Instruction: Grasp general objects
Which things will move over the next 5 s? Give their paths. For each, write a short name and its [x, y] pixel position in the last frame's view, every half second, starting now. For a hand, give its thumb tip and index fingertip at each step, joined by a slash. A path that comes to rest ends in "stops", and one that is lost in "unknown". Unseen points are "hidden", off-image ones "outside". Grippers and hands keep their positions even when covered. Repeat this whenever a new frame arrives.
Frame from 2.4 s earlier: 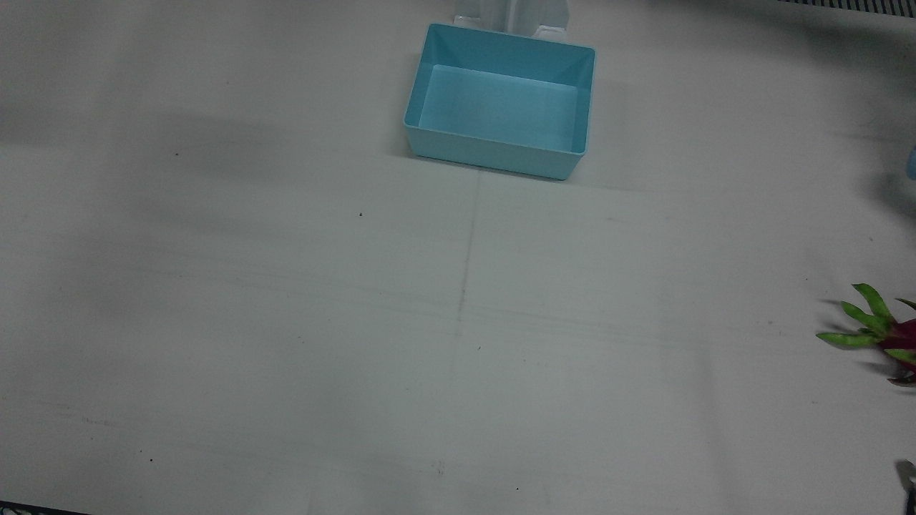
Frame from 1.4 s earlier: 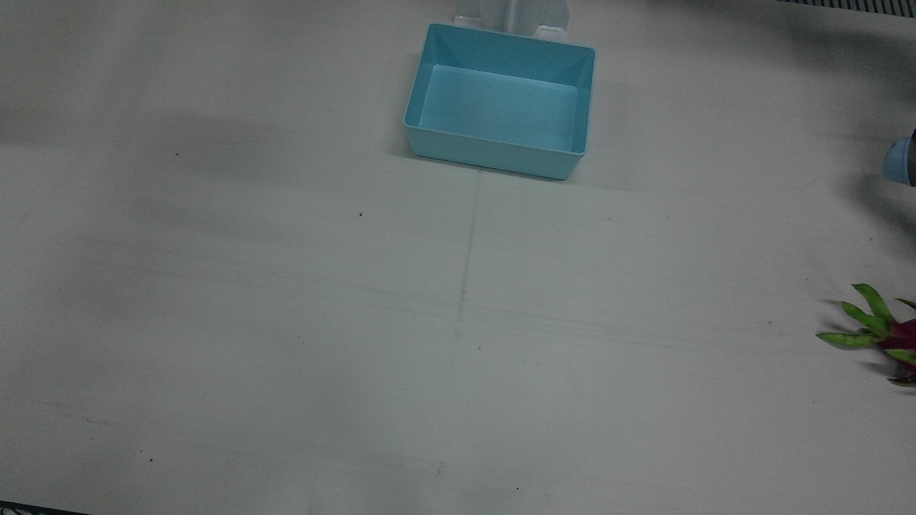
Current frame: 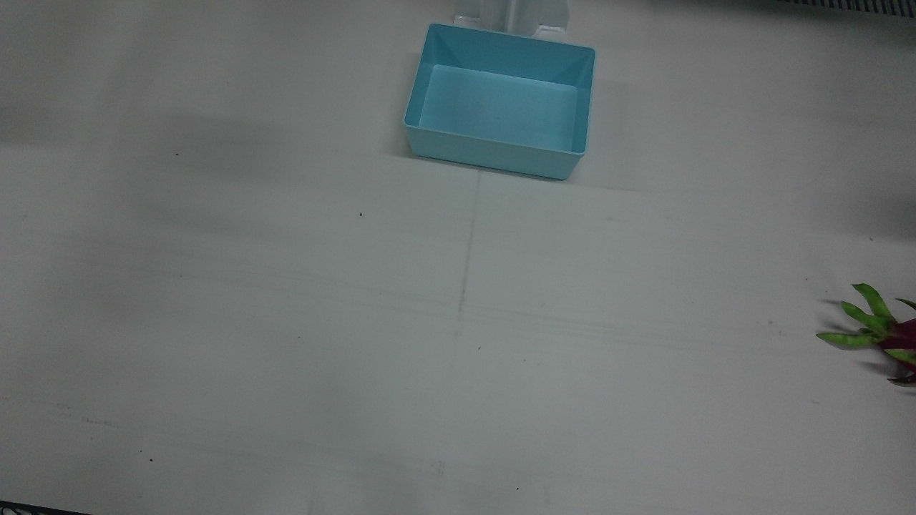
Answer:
five-fingered robot hand: outside outside outside outside outside outside [904, 273]/[914, 403] [893, 277]/[910, 402] [882, 281]/[905, 401] stops

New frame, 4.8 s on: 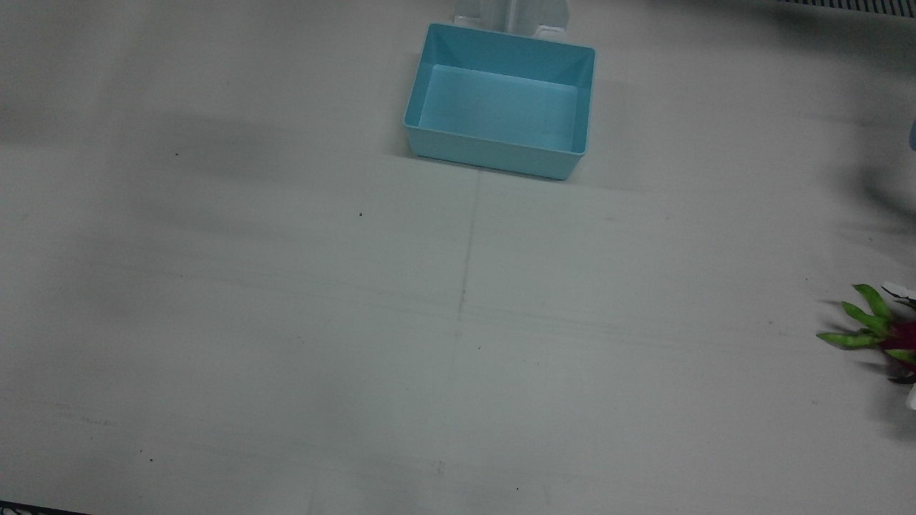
dragon fruit: [906, 340] [909, 337] [911, 334] [909, 318] [905, 299] [893, 281] [881, 262] [857, 238] [813, 205] [773, 166] [740, 119]
five-fingered robot hand: [884, 286]/[910, 403] [886, 288]/[913, 389] [889, 290]/[915, 375] [899, 294]/[915, 355] [911, 297]/[915, 333] [906, 286]/[893, 310] [899, 273]/[868, 286] [875, 252]/[834, 262] [820, 218]/[787, 234] [774, 177]/[744, 196] [739, 129]/[705, 146]

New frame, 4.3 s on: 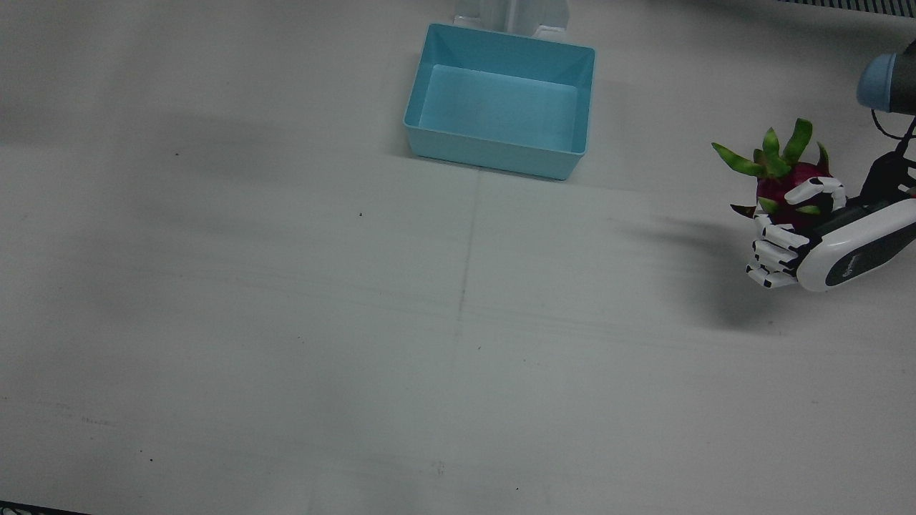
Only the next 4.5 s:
dragon fruit: [787, 186] [754, 138] [719, 92] [650, 60] [581, 29] [547, 18] [528, 16] [507, 38] [486, 61] [474, 74]
five-fingered robot hand: [789, 197]/[760, 217] [753, 149]/[721, 167] [716, 101]/[681, 117] [639, 68]/[609, 83] [561, 35]/[536, 49] [523, 21]/[502, 33] [502, 15]/[483, 26] [514, 9]/[459, 40] [528, 3]/[435, 54] [537, 0]/[421, 63]

